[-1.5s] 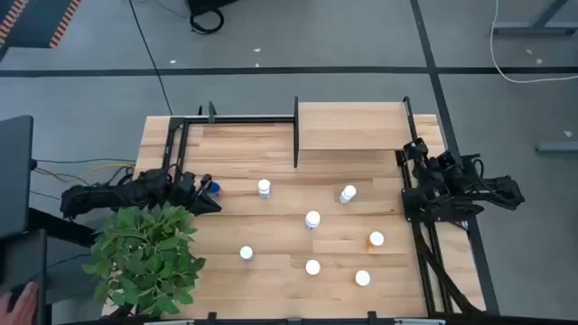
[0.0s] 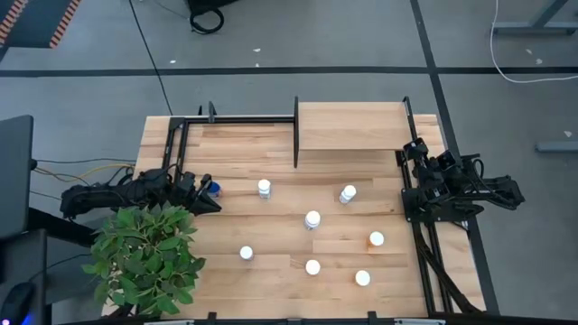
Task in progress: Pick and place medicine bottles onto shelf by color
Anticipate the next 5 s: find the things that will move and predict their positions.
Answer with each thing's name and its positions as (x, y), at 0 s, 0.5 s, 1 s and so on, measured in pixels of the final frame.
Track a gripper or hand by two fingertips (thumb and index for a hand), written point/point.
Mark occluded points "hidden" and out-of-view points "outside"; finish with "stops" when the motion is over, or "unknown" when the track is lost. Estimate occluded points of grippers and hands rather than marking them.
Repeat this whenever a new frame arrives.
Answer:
robot's left gripper: (223, 209)/(222, 211) (223, 197)/(223, 198) (232, 171)/(232, 173) (244, 154)/(244, 156) (243, 143)/(242, 145) (255, 149)/(255, 151) (250, 163)/(251, 170) (244, 167)/(251, 178) (243, 173)/(251, 182) (254, 180)/(260, 194) (263, 173)/(265, 188)
robot's right gripper: (416, 165)/(407, 147) (416, 165)/(407, 147) (416, 165)/(407, 147) (447, 139)/(437, 123) (403, 132)/(404, 117) (340, 142)/(345, 133) (321, 161)/(328, 150) (325, 188)/(332, 176) (327, 187)/(334, 173) (339, 189)/(347, 176) (347, 202)/(357, 190)

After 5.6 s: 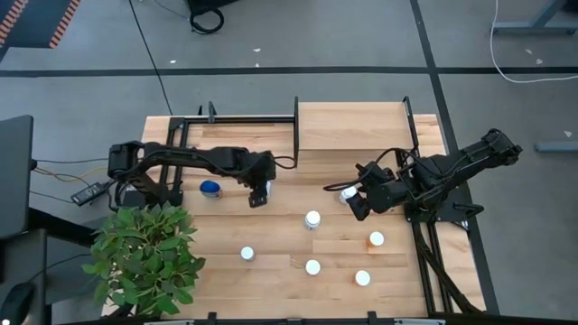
white medicine bottle: (265, 189) (272, 185) (280, 180) (289, 171) (301, 150) (312, 130) (314, 133) (315, 130) (318, 133) stops
robot's left gripper: (263, 179)/(266, 193) (263, 181)/(266, 194) (265, 183)/(268, 193) (290, 159)/(293, 170) (305, 135)/(307, 147) (306, 123)/(310, 134) (306, 128)/(309, 139) (306, 122)/(309, 135) (312, 129)/(315, 141) (314, 127)/(318, 139) (318, 126)/(322, 138)
robot's right gripper: (347, 200)/(358, 190) (347, 201)/(358, 190) (347, 201)/(358, 190) (347, 202)/(358, 191) (351, 212)/(361, 202) (350, 210)/(360, 201) (348, 206)/(359, 197) (344, 181)/(356, 170) (344, 135)/(360, 127) (331, 135)/(344, 126) (331, 134)/(345, 125)

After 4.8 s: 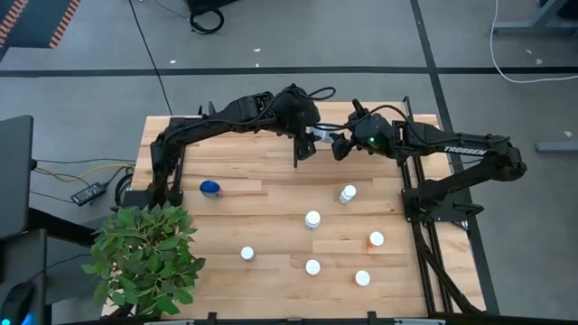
white medicine bottle: (322, 134) (320, 129) (318, 124) (317, 119) (307, 108) (309, 110) (312, 104) stops
hand on the left: outside outside outside outside outside (290, 320)/(283, 309) (285, 320)/(287, 302) (281, 318)/(288, 296) (278, 315)/(284, 292) stops
robot's left gripper: (316, 127)/(320, 139) (319, 125)/(324, 137) (323, 125)/(327, 136) (314, 112)/(319, 122) (305, 101)/(310, 110) (308, 103)/(313, 113) (309, 94)/(315, 103) (312, 95)/(318, 104) (307, 92)/(313, 101) (307, 94)/(313, 103) (307, 97)/(314, 106)
robot's right gripper: (331, 134)/(345, 125) (331, 133)/(345, 125) (330, 132)/(343, 124) (333, 151)/(346, 143) (330, 172)/(341, 165) (330, 185)/(342, 178) (330, 188)/(341, 183) (329, 187)/(340, 181) stops

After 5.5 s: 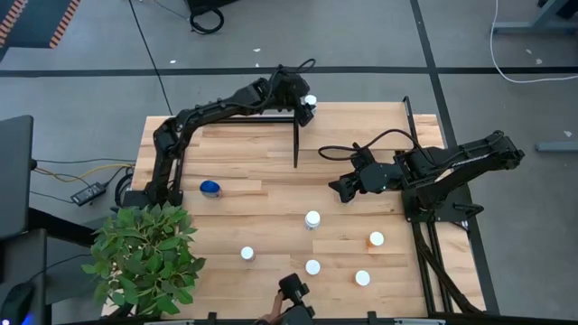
robot's left gripper: (306, 95)/(314, 107) (304, 96)/(311, 112) (291, 113)/(299, 129) (280, 151)/(287, 168) (278, 166)/(280, 185) (276, 165)/(278, 184) (279, 165)/(282, 183) (284, 164)/(287, 183) (289, 163)/(293, 181) (289, 164)/(293, 182) (286, 158)/(290, 177)
robot's right gripper: (329, 184)/(340, 178) (329, 185)/(340, 178) (332, 191)/(343, 183) (355, 196)/(368, 186) (345, 197)/(358, 187) (345, 202)/(358, 194) (344, 194)/(356, 187) (343, 195)/(356, 187) (345, 197)/(358, 190) (343, 198)/(356, 192) (342, 199)/(349, 195)

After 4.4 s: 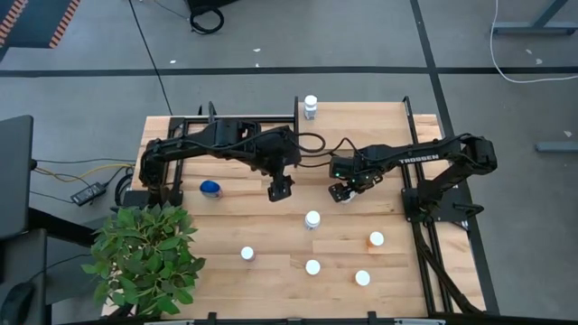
white medicine bottle: (347, 194) hidden (340, 200) (340, 200) (340, 200) (339, 200) (339, 200) (339, 200) (337, 199) (335, 199) (330, 158)
robot's left gripper: (289, 164)/(293, 182) (289, 163)/(293, 181) (270, 129)/(277, 147) (268, 128)/(275, 146) (264, 133)/(271, 151) (263, 136)/(271, 153) (264, 135)/(272, 153) (266, 135)/(273, 153) (265, 136)/(273, 153) (265, 136)/(273, 153) (271, 130)/(277, 148)
robot's right gripper: (343, 197)/(356, 191) (345, 200)/(353, 196) (332, 177)/(336, 174) (339, 196)/(345, 183) (342, 212)/(343, 196) (341, 203)/(343, 187) (341, 204)/(342, 189) (339, 207)/(341, 192) (339, 207)/(341, 194) (335, 202)/(336, 192) (328, 160)/(333, 150)

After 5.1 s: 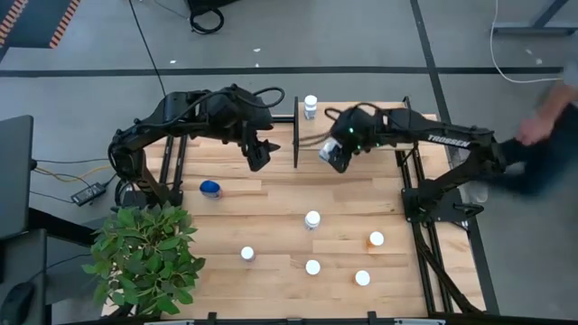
white medicine bottle: (330, 149) (327, 136) (321, 131) (318, 133) stops
robot's left gripper: (272, 128)/(279, 147) (283, 126)/(290, 144) (284, 127)/(291, 145) (282, 129)/(289, 147) (285, 135)/(291, 154) (287, 148)/(290, 169) (284, 147)/(287, 168) (284, 143)/(288, 163) stops
robot's right gripper: (329, 153)/(335, 144) (325, 139)/(333, 134) (320, 130)/(329, 124) (315, 130)/(325, 126) (313, 128)/(324, 126) (313, 126)/(325, 124) (312, 126)/(325, 123) (336, 116)/(350, 110) (331, 129)/(344, 124) (327, 127)/(340, 123) (323, 130)/(336, 127)

